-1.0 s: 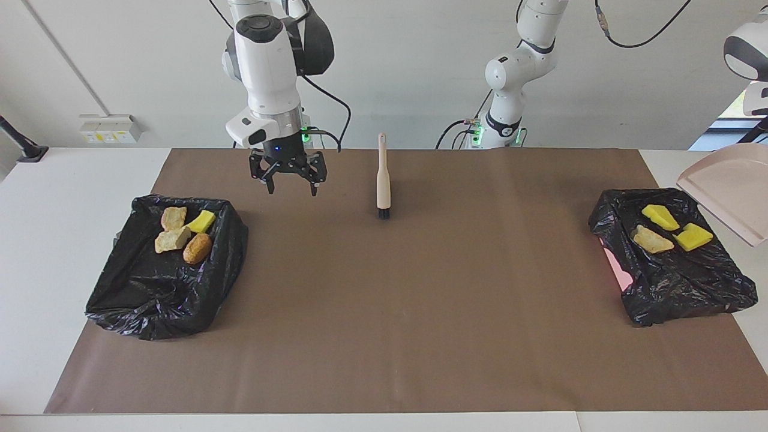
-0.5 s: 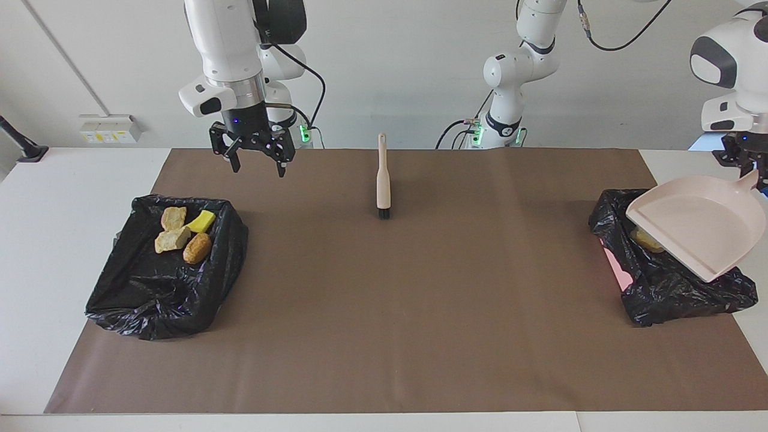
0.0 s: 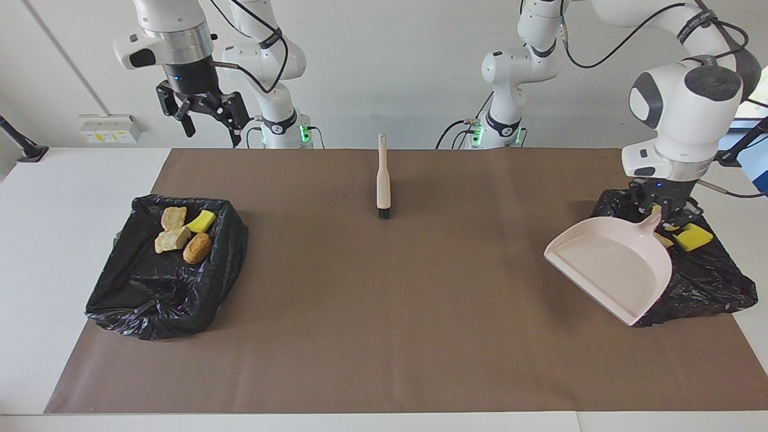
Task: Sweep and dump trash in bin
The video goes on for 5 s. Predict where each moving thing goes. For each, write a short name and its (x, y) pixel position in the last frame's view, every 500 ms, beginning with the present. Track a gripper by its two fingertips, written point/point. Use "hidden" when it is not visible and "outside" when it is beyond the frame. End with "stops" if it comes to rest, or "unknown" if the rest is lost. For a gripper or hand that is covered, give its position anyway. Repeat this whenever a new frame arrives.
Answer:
pink dustpan: (613, 265) (524, 294) (460, 305) (415, 304) (399, 306) (390, 308) stops
robot's left gripper: (644, 223)/(658, 230) (539, 250)/(552, 256) (466, 256)/(478, 260) (419, 253)/(432, 256) (391, 266)/(403, 267) (387, 265)/(399, 266) (385, 265)/(402, 266) (385, 261)/(421, 264) (471, 226)/(513, 234) (544, 162)/(589, 168) (577, 150)/(623, 157)
robot's right gripper: (194, 136)/(237, 144) (146, 120)/(188, 128) (157, 131)/(200, 136) (162, 138)/(206, 142) stops

